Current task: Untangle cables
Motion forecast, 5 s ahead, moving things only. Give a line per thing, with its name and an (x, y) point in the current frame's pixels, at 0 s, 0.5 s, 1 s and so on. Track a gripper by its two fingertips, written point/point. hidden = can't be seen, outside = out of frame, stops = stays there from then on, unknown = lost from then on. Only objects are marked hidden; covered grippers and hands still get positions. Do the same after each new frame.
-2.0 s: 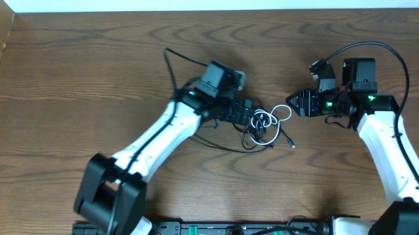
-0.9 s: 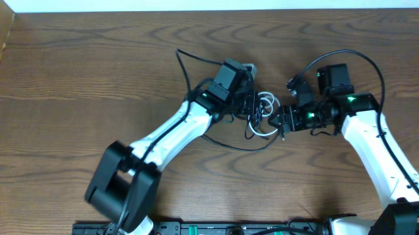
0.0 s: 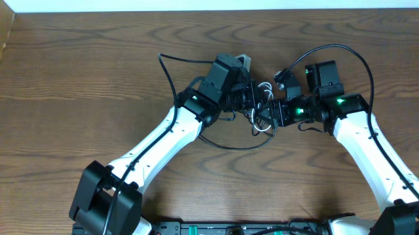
white cable: (263, 103) (263, 106) (258, 115) (255, 124) (262, 125) (269, 126) (274, 127) (272, 125) (269, 124) (266, 121) (263, 115)
long black cable: (241, 127) (243, 121) (238, 127) (233, 135) (237, 134) (241, 134) (244, 133) (242, 131) (241, 130) (238, 127) (236, 122)
coiled black cable: (255, 106) (256, 102) (246, 112) (237, 124) (244, 124) (251, 125) (256, 124) (253, 122) (250, 121) (247, 117) (245, 111)
robot's left gripper: (263, 94)/(264, 94) (270, 90)/(271, 90) (250, 105)/(251, 104) (216, 117)/(236, 115) (215, 117)/(235, 115) (221, 117)/(244, 120) (224, 118)/(246, 123) (224, 123)/(246, 128) (233, 119)/(234, 119) (218, 97)/(219, 97) (238, 97)/(239, 97)
robot's right gripper: (257, 113)/(268, 110) (264, 112)/(264, 112) (266, 113)/(266, 113) (284, 108)/(284, 108) (295, 108)/(295, 108) (295, 108)/(295, 108) (295, 109)/(295, 109) (295, 109)/(295, 109) (296, 110)/(296, 110) (312, 117)/(312, 117) (270, 102)/(276, 101)

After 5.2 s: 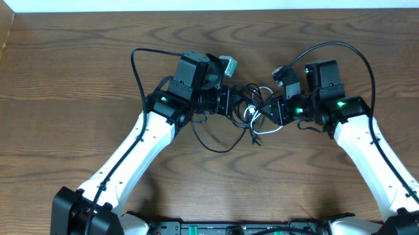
white cable: (261, 113) (260, 116) (268, 122) (271, 120) (272, 126) (273, 133) (268, 136) (260, 139) (263, 135) (269, 129) (270, 130)
long black cable: (234, 119) (238, 117) (249, 113) (261, 107) (257, 112) (253, 120) (253, 123) (253, 122) (254, 113) (255, 105) (255, 105)
coiled black cable: (244, 108) (246, 107) (244, 113) (234, 111) (234, 117) (238, 125) (233, 128) (225, 129) (230, 118) (238, 106) (239, 107)
robot's left gripper: (243, 97)/(244, 97) (254, 98)/(255, 99) (250, 102)/(251, 102) (204, 99)/(206, 99) (238, 103)/(239, 103) (260, 100)/(261, 101) (259, 102)/(260, 102) (219, 120)/(220, 120) (252, 92)/(253, 92) (263, 80)/(264, 81) (263, 83)/(264, 83)
robot's right gripper: (259, 109)/(265, 106) (261, 107)/(267, 106) (276, 107)/(276, 107) (330, 107)/(330, 107) (280, 98)/(294, 99) (251, 122)/(264, 118) (272, 114)/(272, 114) (317, 105)/(317, 105) (275, 111)/(280, 111) (253, 122)/(258, 121) (252, 109)/(264, 107)

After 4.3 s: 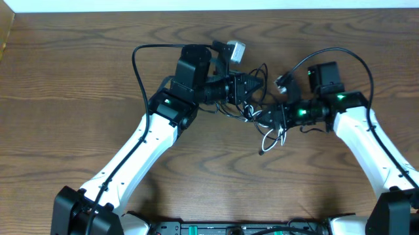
white cable: (269, 129) (270, 130) (270, 130) (270, 132) (269, 137) (267, 143) (259, 151) (257, 148) (252, 148) stops
long black cable: (255, 104) (255, 105) (255, 105) (255, 106) (256, 109) (256, 111) (258, 116) (257, 125) (253, 125) stops
coiled black cable: (238, 106) (239, 106) (239, 107) (240, 108) (240, 111) (241, 114) (237, 117) (233, 127) (230, 132) stops
robot's left gripper: (262, 81)/(263, 81) (264, 81)/(264, 81) (263, 84)/(263, 84) (263, 84)/(263, 84) (263, 84)/(263, 84) (262, 84)/(263, 84) (261, 87)/(262, 87) (236, 98)/(251, 100) (203, 124)/(228, 126) (195, 130)/(220, 127) (209, 125)/(231, 124)
robot's right gripper: (257, 119)/(268, 117) (253, 120)/(265, 117) (252, 104)/(265, 104) (259, 114)/(269, 117) (262, 125)/(277, 131) (261, 134)/(278, 133) (253, 140)/(265, 134) (260, 129)/(260, 129) (259, 131)/(269, 125) stops

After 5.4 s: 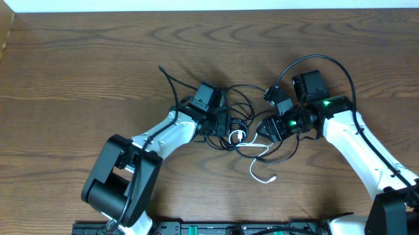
white cable: (253, 149) (260, 149) (263, 140) (264, 133) (263, 135) (268, 131) (268, 130) (261, 134) (254, 138) (261, 144) (266, 145)
long black cable: (251, 124) (261, 121) (259, 116) (260, 114) (261, 114) (262, 110) (263, 107) (263, 108) (263, 109) (260, 110) (259, 110)
coiled black cable: (231, 132) (242, 134) (244, 124) (246, 120) (247, 120) (249, 120) (249, 122) (246, 125) (243, 129) (246, 134) (251, 135)
robot's left gripper: (214, 127)/(230, 128) (232, 132)/(235, 133) (246, 116)/(247, 116) (261, 107)/(262, 107) (262, 107)/(263, 107) (255, 113)/(256, 113) (234, 124)/(242, 124) (239, 124)/(259, 126) (235, 127)/(254, 129) (235, 133)/(253, 135) (245, 135)/(246, 135)
robot's right gripper: (258, 131)/(270, 125) (258, 131)/(270, 125) (257, 133)/(271, 126) (256, 130)/(271, 123) (252, 134)/(264, 129) (257, 136)/(257, 136) (278, 132)/(278, 132) (254, 135)/(254, 135) (255, 133)/(255, 133) (262, 129)/(262, 129) (267, 135)/(274, 134)

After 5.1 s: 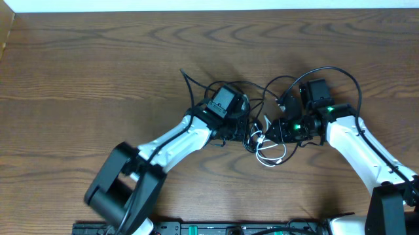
white cable: (266, 145) (272, 144) (272, 142) (282, 131) (302, 131) (320, 131) (319, 131) (334, 95) (275, 114) (267, 132) (268, 139)
long black cable: (259, 110) (262, 110) (261, 109) (262, 109) (257, 103) (252, 96) (263, 102) (257, 94) (260, 99) (264, 102) (262, 104)
coiled black cable: (252, 134) (256, 127) (249, 127) (229, 109) (223, 103) (216, 96) (227, 102) (219, 103) (220, 104) (230, 126) (232, 134)
robot's left gripper: (248, 131)/(249, 131) (256, 125)/(257, 125) (244, 127)/(245, 127) (221, 110)/(222, 110) (203, 92)/(204, 92) (200, 88)/(201, 88) (220, 93)/(221, 93) (200, 100)/(202, 100) (198, 101)/(199, 101) (239, 94)/(242, 95) (214, 119)/(226, 120)
robot's right gripper: (266, 135)/(274, 135) (257, 128)/(264, 127) (274, 128)/(274, 128) (321, 125)/(321, 125) (373, 135)/(373, 135) (385, 140)/(385, 140) (375, 126)/(375, 126) (394, 62)/(394, 62) outside (399, 41)/(407, 44) (296, 99)/(314, 96)

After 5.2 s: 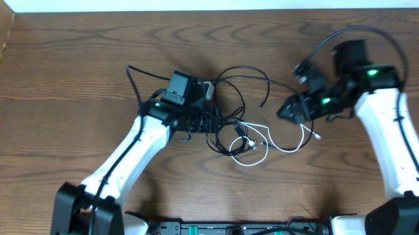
white cable: (268, 142) (268, 142) (268, 142) (267, 141) (268, 128) (279, 108) (321, 86) (361, 81) (384, 92) (397, 100) hidden
long black cable: (260, 105) (260, 105) (260, 105) (260, 105) (260, 105) (259, 105) (255, 103) (253, 101) (252, 102) (254, 100) (256, 96)
coiled black cable: (232, 135) (232, 135) (232, 135) (232, 135) (234, 134) (238, 129) (227, 122) (211, 123) (203, 131) (203, 132) (208, 122)
robot's left gripper: (208, 123)/(225, 124) (207, 130)/(225, 130) (213, 128)/(230, 129) (214, 129)/(229, 130) (211, 127)/(227, 128) (219, 128)/(220, 128) (201, 114)/(202, 114) (206, 91)/(207, 91) (197, 98)/(198, 98) (203, 97)/(204, 97) (207, 94)/(226, 96)
robot's right gripper: (276, 117)/(293, 111) (254, 147)/(272, 141) (256, 158)/(272, 163) (260, 156)/(260, 156) (254, 130)/(254, 130) (264, 84)/(264, 84) (361, 49)/(361, 49) outside outside (340, 77)/(368, 84) (276, 99)/(302, 92)

